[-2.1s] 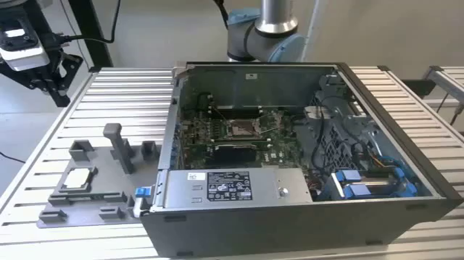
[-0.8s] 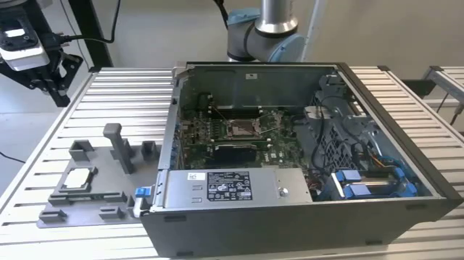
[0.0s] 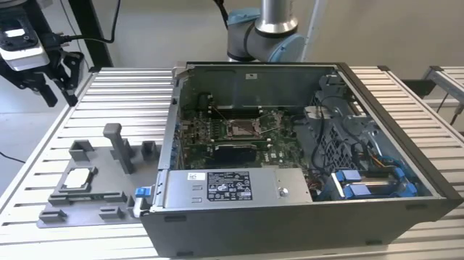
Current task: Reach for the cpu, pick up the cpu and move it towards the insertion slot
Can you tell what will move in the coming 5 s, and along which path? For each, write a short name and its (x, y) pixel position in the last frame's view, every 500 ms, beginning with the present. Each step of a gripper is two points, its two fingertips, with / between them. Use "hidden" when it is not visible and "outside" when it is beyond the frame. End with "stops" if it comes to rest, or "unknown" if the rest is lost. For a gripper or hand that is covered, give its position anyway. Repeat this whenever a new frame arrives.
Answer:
black two-finger gripper: (53, 105)/(73, 105) (50, 106)/(74, 105) (48, 106)/(75, 106) (46, 108)/(76, 107) (46, 111)/(77, 110) (47, 113)/(77, 112) (47, 115)/(77, 114) (47, 116)/(76, 116) (47, 118)/(76, 117) (47, 120)/(76, 118) (47, 122)/(76, 121)

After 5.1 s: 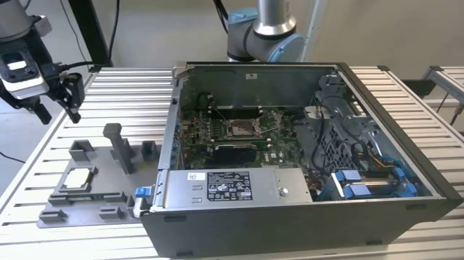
black two-finger gripper: (47, 123)/(76, 122) (48, 127)/(77, 127) (48, 131)/(77, 131) (48, 135)/(77, 134) (49, 139)/(78, 138) (49, 144)/(78, 142) (49, 149)/(78, 147) (50, 152)/(79, 151) (51, 154)/(80, 153) (53, 156)/(81, 154) (54, 158)/(82, 156)

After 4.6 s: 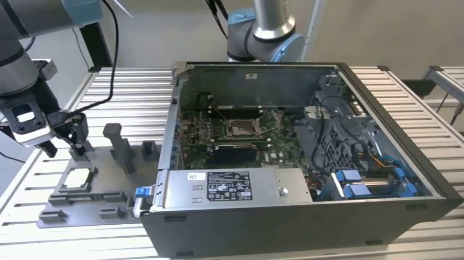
black two-finger gripper: (53, 156)/(81, 155) (54, 158)/(82, 157) (55, 160)/(83, 159) (56, 161)/(84, 160) (57, 162)/(85, 160) (57, 162)/(85, 161) (58, 163)/(85, 162) (59, 165)/(86, 164) (59, 167)/(87, 166) (60, 169)/(87, 168) (60, 171)/(87, 170)

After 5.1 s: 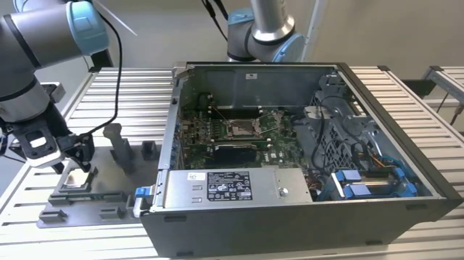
black two-finger gripper: (60, 172)/(87, 170) (61, 173)/(88, 172) (61, 174)/(88, 173) (62, 175)/(88, 173) (63, 176)/(89, 175) (63, 178)/(90, 176) stops

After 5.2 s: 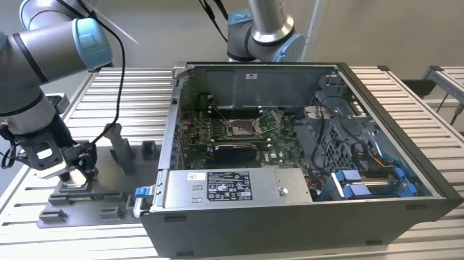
square silver CPU: (77, 178) (77, 178) (77, 178) (76, 177) (75, 175) (73, 173) (69, 168) (65, 163) (61, 157) (56, 151) (52, 146)
black two-finger gripper: (66, 181)/(89, 179) (66, 181)/(89, 179) (66, 180)/(89, 179) (65, 179)/(89, 177) (64, 178)/(88, 176) (62, 175)/(86, 173) (58, 170)/(83, 168) (54, 164)/(79, 163) (49, 159)/(75, 157) (44, 153)/(71, 151) (39, 148)/(67, 145)

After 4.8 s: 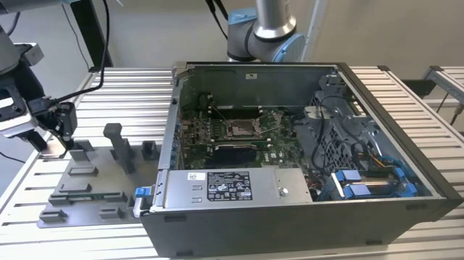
square silver CPU: (54, 149) (49, 142) (44, 135) (38, 128) (33, 121) (28, 114) (22, 108) (18, 100) (19, 98) (25, 96) (40, 95)
black two-finger gripper: (41, 150)/(69, 148) (36, 143)/(64, 141) (30, 137)/(60, 135) (25, 130)/(55, 128) (19, 123)/(51, 121) (13, 116)/(46, 114) (8, 108)/(42, 107) (4, 101)/(38, 100) (5, 98)/(39, 98) (11, 97)/(46, 96) (26, 96)/(60, 96)

